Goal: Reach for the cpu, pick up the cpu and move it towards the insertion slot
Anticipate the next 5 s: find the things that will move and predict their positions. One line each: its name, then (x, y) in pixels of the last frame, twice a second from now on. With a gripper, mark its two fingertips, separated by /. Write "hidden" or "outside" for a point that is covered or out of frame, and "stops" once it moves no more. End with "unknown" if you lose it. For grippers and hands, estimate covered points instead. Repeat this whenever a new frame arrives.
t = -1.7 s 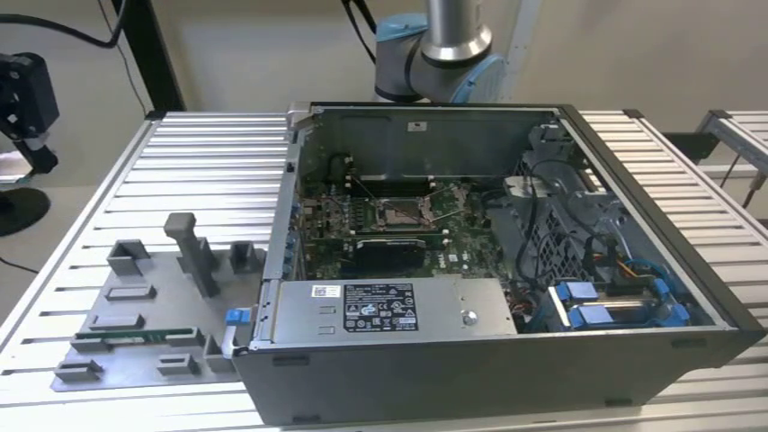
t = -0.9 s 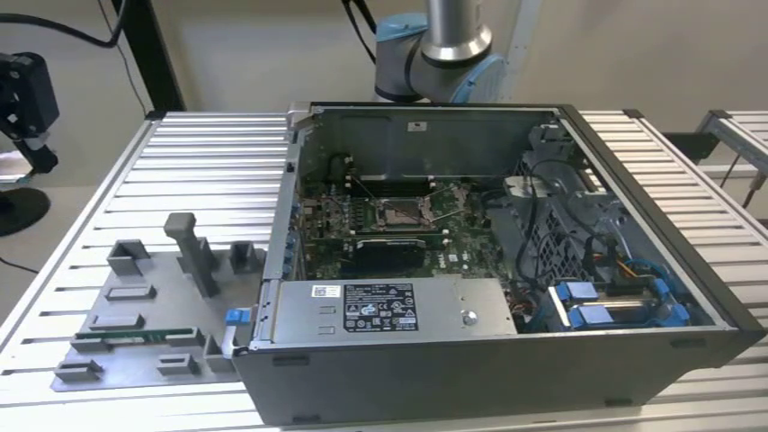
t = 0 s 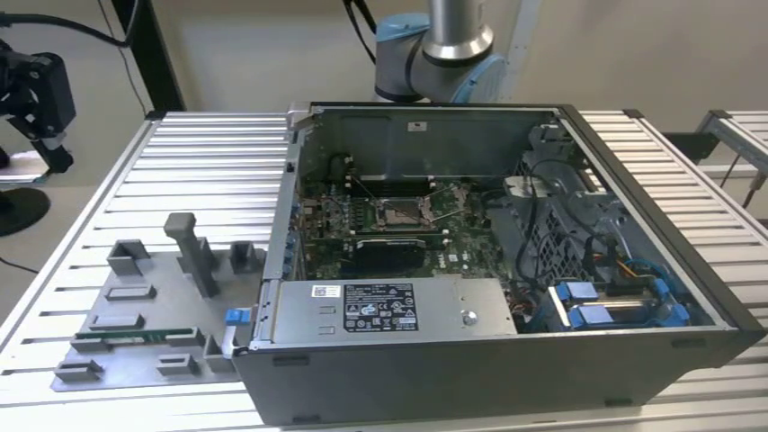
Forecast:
square silver CPU chip: (18, 168) (33, 167) (44, 167) (54, 167) (81, 167) (105, 166) (128, 166) (158, 165) (185, 164) (211, 163) (236, 162)
gripper: (38, 171)/(38, 171) (48, 171)/(48, 171) (63, 171)/(63, 171) (79, 171)/(79, 171) (98, 170)/(98, 170) (123, 170)/(123, 170) (149, 170)/(149, 170) (175, 170)/(175, 170) (200, 169)/(200, 169) (225, 169)/(225, 169) (249, 168)/(249, 168)

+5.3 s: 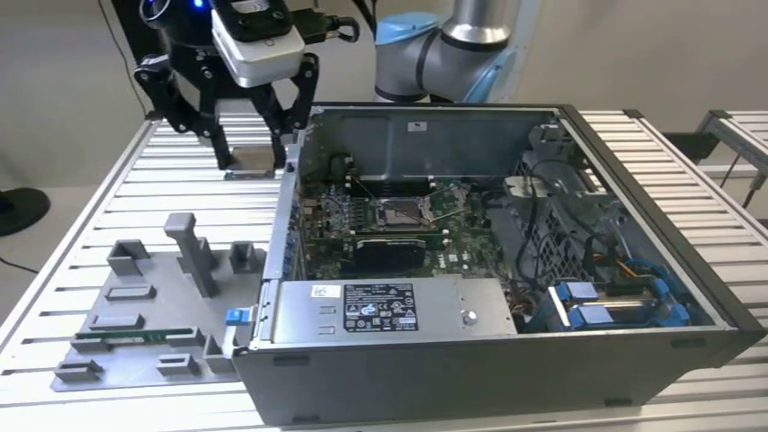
square silver CPU chip: (251, 162) (276, 161) (300, 160) (323, 160) (346, 160) (371, 159) (392, 158) (411, 158) (430, 157) (448, 157) (467, 156)
gripper: (264, 168)/(264, 168) (288, 168)/(288, 168) (311, 167)/(311, 167) (335, 167)/(335, 167) (358, 167)/(358, 167) (379, 166)/(379, 166) (400, 166)/(400, 166) (422, 166)/(422, 166) (442, 165)/(442, 165) (461, 165)/(461, 165) (472, 165)/(472, 165)

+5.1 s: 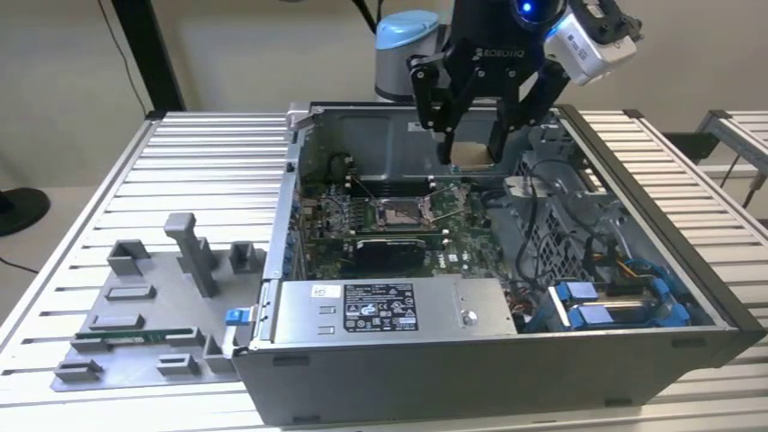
square silver CPU chip: (470, 156) (474, 156) (476, 156) (475, 154) (472, 152) (468, 149) (464, 147) (457, 143) (448, 138) (440, 132) (433, 126)
gripper: (474, 165)/(474, 165) (479, 164)/(479, 164) (480, 164)/(480, 164) (479, 163)/(479, 163) (476, 159)/(476, 159) (472, 156)/(472, 156) (467, 154)/(467, 154) (460, 149)/(460, 149) (452, 144)/(452, 144) (444, 137)/(444, 137) (434, 129)/(434, 129)

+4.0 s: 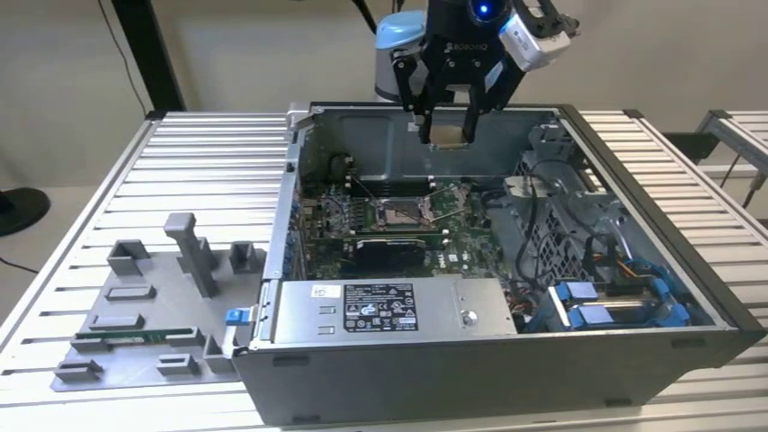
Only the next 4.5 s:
square silver CPU chip: (448, 138) (440, 132) (433, 126) (426, 120) (419, 116) (415, 114) (411, 112) stops
gripper: (452, 144)/(452, 144) (444, 137)/(444, 137) (434, 129)/(434, 129) (428, 123)/(428, 123) (421, 117)/(421, 117) (417, 114)/(417, 114) stops

